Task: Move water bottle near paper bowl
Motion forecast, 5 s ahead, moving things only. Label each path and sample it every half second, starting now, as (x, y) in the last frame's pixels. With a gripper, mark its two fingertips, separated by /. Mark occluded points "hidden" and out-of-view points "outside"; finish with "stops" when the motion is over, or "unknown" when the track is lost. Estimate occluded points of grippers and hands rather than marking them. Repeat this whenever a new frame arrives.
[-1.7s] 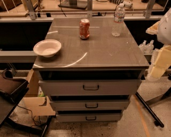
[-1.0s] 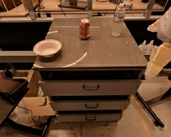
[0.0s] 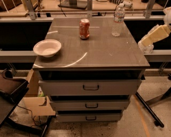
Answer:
robot gripper with yellow fingers: (140, 45)/(164, 11) (134, 42)/(162, 13) (127, 39)/(161, 15) (126, 37)/(159, 15) (118, 32)/(149, 15) (112, 28)/(141, 16) (112, 27)/(139, 16) (110, 26)/(137, 14) (109, 22)/(135, 11) (108, 20)/(133, 10) (109, 18)/(126, 11)

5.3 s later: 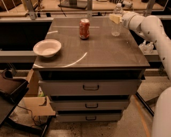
clear plastic water bottle: (117, 20) (117, 21) (116, 21) (118, 19) (122, 16) (123, 13) (118, 11) (110, 20) (104, 24) (100, 25) (95, 28)
robot gripper with yellow fingers: (110, 16)/(121, 12) (111, 16)/(120, 12) (111, 16)/(119, 12) (112, 14)/(121, 11) (116, 10)/(125, 6) (118, 5)/(127, 2) (112, 2)/(123, 0) (102, 12)/(113, 9) (95, 18)/(107, 13) (92, 20)/(104, 15) (87, 23)/(99, 18)

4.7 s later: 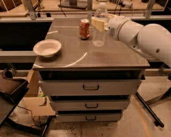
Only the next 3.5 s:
clear plastic water bottle: (100, 25) (92, 30) (85, 33) (78, 36) (73, 39) (68, 41) (66, 42) (66, 43)
robot gripper with yellow fingers: (92, 20)/(104, 15) (84, 25)/(96, 19) (77, 29)/(88, 23) (69, 32)/(81, 26) (64, 35)/(75, 28) (59, 38)/(71, 30) (57, 40)/(68, 31) (57, 40)/(68, 32)

